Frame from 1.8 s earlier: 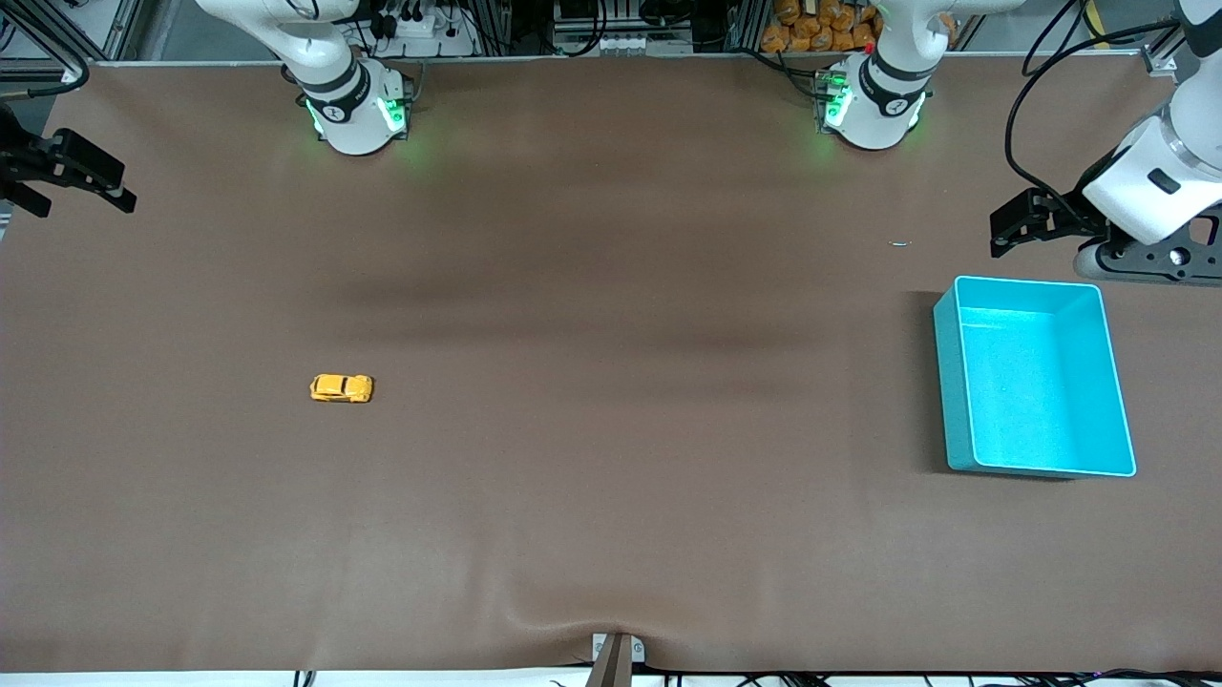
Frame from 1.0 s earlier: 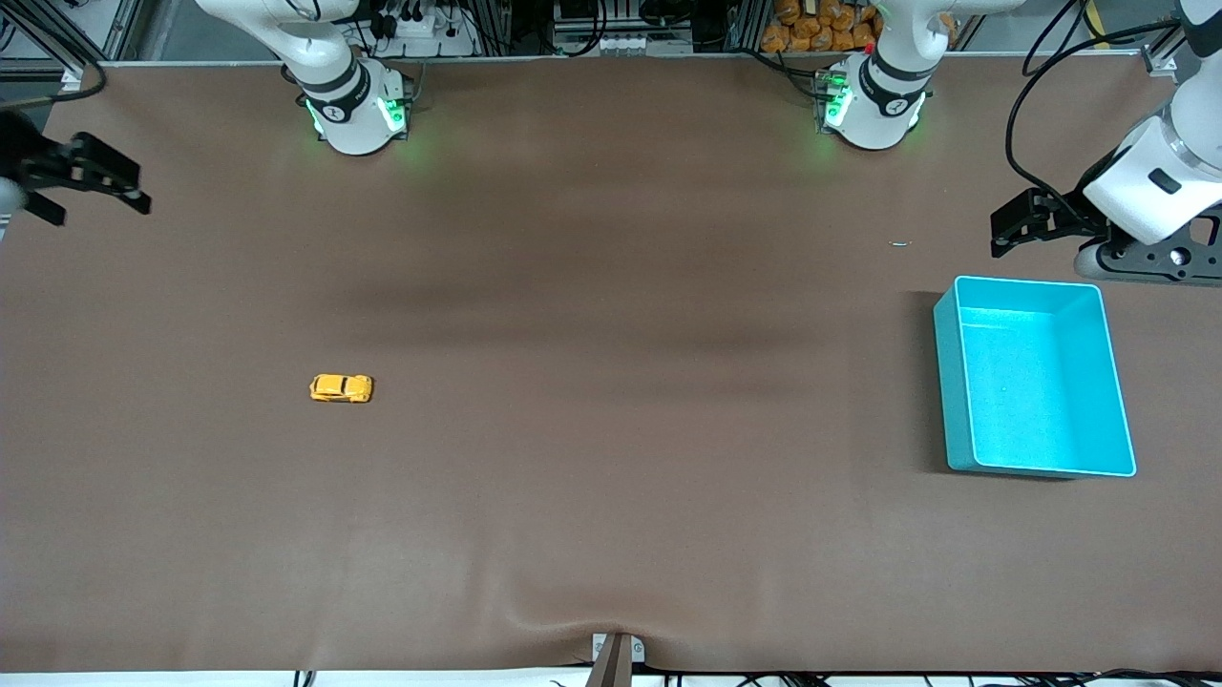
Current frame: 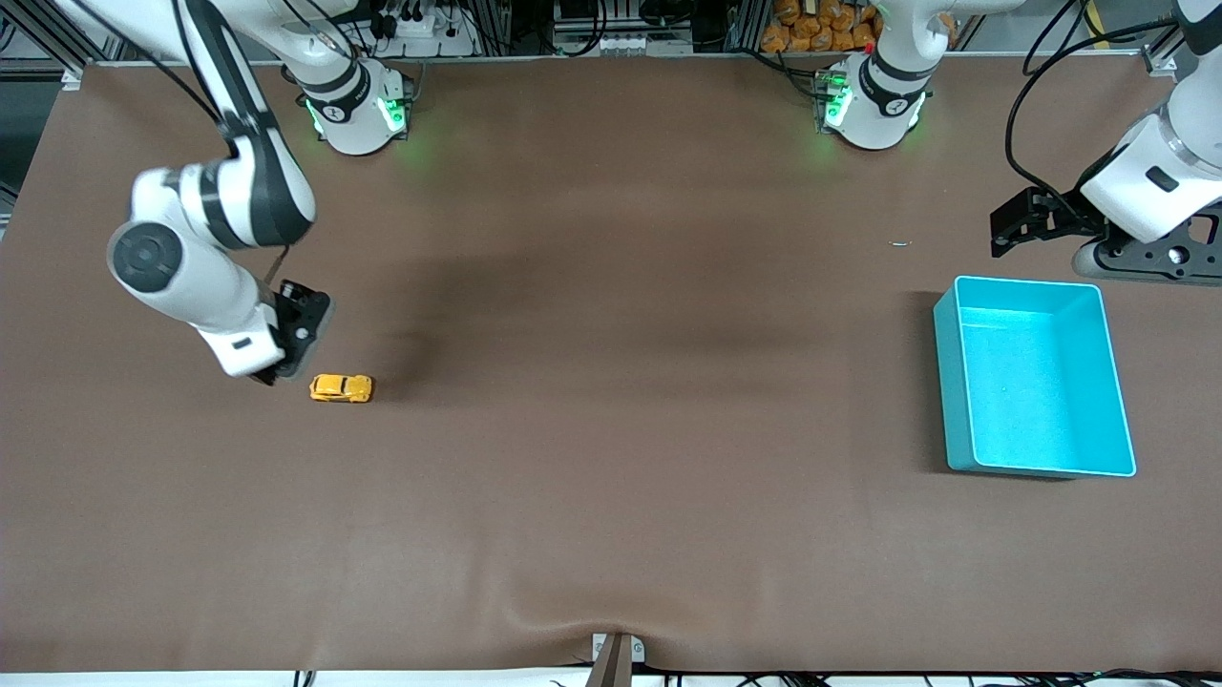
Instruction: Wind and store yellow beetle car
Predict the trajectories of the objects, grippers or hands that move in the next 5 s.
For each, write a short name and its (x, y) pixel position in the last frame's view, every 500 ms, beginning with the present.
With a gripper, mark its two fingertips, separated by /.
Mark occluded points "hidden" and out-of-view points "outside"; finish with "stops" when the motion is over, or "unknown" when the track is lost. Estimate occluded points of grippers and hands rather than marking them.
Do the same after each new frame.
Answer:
yellow beetle toy car: (342, 387) (342, 387) (342, 387) (342, 387) (342, 387) (341, 388) (334, 389) (316, 389) (302, 389) (285, 389) (269, 389)
robot's right gripper: (287, 370)/(313, 319) (322, 400)/(334, 351) (328, 408)/(339, 364) (331, 406)/(339, 369) (335, 403)/(341, 373) (336, 399)/(341, 377) (329, 399)/(334, 377) (310, 400)/(315, 378) (296, 400)/(301, 378) (279, 400)/(284, 378) (260, 400)/(265, 378)

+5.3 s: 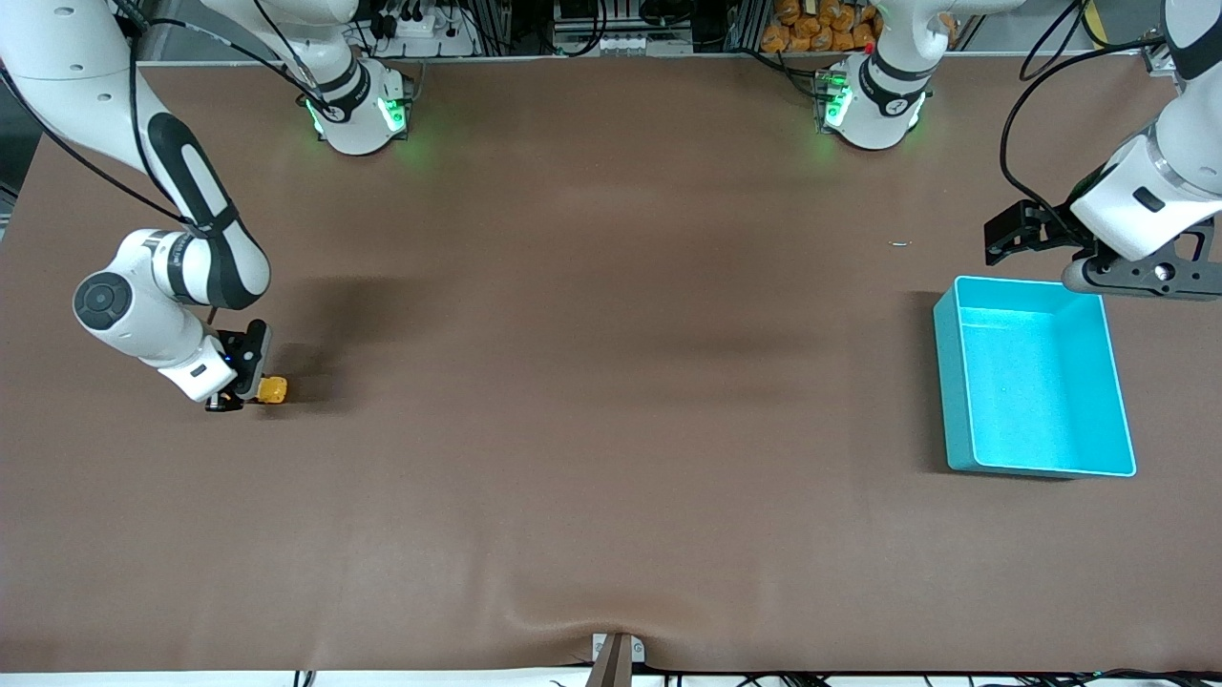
yellow beetle toy car: (258, 389) (288, 389) (402, 383) (634, 367) (830, 351) (899, 338) stops
robot's left gripper: (991, 259)/(1070, 265) (990, 260)/(1069, 266) (991, 260)/(1069, 267) (991, 261)/(1070, 267) (991, 261)/(1070, 267) (991, 261)/(1070, 267) (987, 269)/(1065, 274) (971, 290)/(1042, 294) (927, 313)/(990, 302) (865, 319)/(915, 295) (894, 330)/(929, 293)
robot's right gripper: (250, 400)/(256, 378) (242, 408)/(249, 378) (202, 415)/(215, 369) (199, 412)/(213, 366) (199, 412)/(213, 366) (147, 427)/(183, 377) (91, 365)/(148, 329) (20, 280)/(97, 257) (51, 253)/(128, 241) (68, 250)/(144, 239) (61, 246)/(139, 236)

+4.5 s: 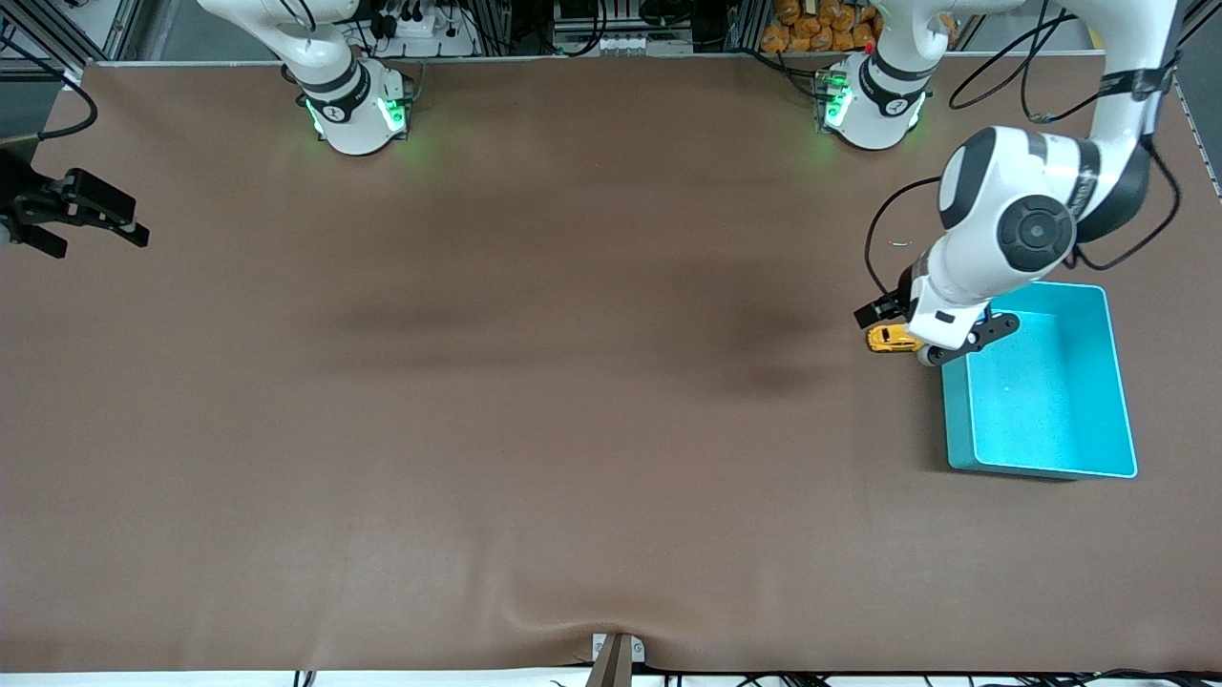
yellow beetle toy car: (899, 338) (899, 338) (899, 338) (899, 338) (899, 338) (898, 339) (888, 346) (888, 369) (970, 388) (1024, 388) (1044, 382)
robot's left gripper: (867, 317)/(918, 294) (891, 329)/(927, 293) (907, 340)/(925, 294) (917, 350)/(923, 303) (915, 351)/(920, 305) (903, 359)/(907, 316) (892, 357)/(892, 335) (888, 383)/(892, 359) (968, 404)/(979, 381) (1014, 396)/(1037, 383) (1030, 383)/(1056, 379)
robot's right gripper: (68, 250)/(144, 239) (62, 247)/(139, 236) (58, 246)/(136, 236) (57, 246)/(135, 236) (57, 246)/(135, 236) (57, 245)/(135, 236) (57, 244)/(135, 235) (39, 242)/(120, 232) (40, 243)/(121, 234) (44, 246)/(124, 236) (50, 250)/(129, 241)

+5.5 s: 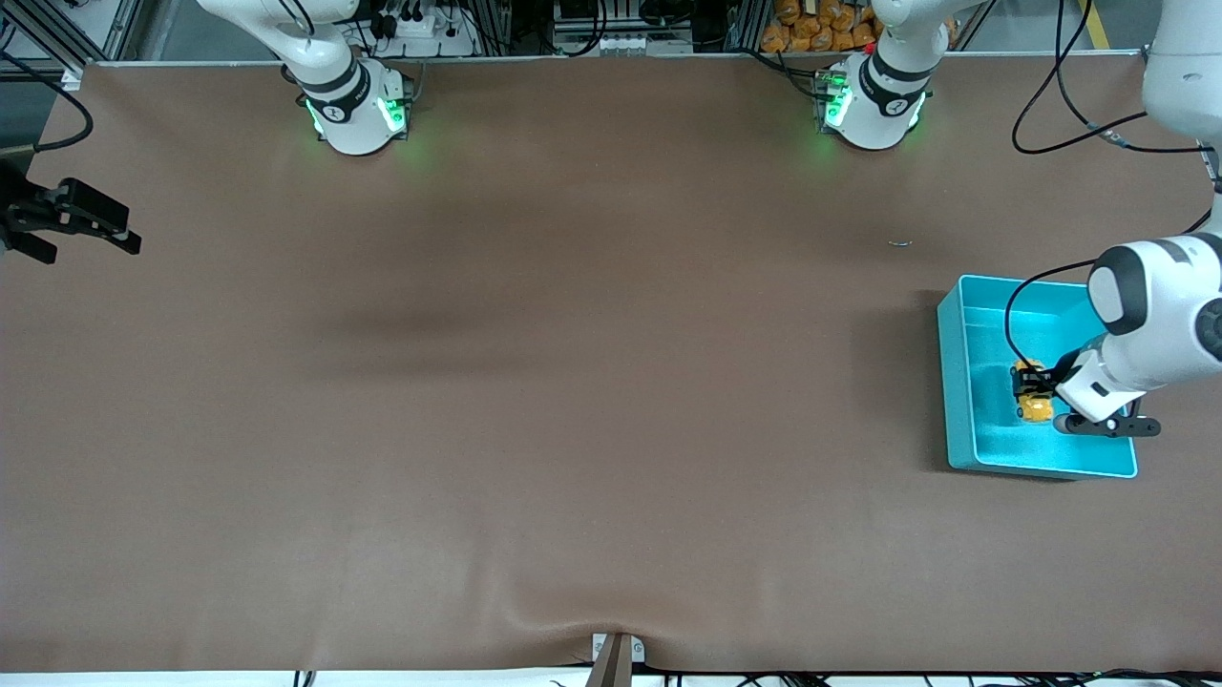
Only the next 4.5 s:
robot's left gripper: (1017, 391)/(1043, 392) (1010, 394)/(1037, 395) (1000, 394)/(1042, 397) (1029, 394)/(1092, 400) (1026, 352)/(1097, 361) (1002, 284)/(1078, 290) (1002, 241)/(1081, 246) (1006, 225)/(1086, 231) (1014, 212)/(1096, 220) (1011, 212)/(1092, 220)

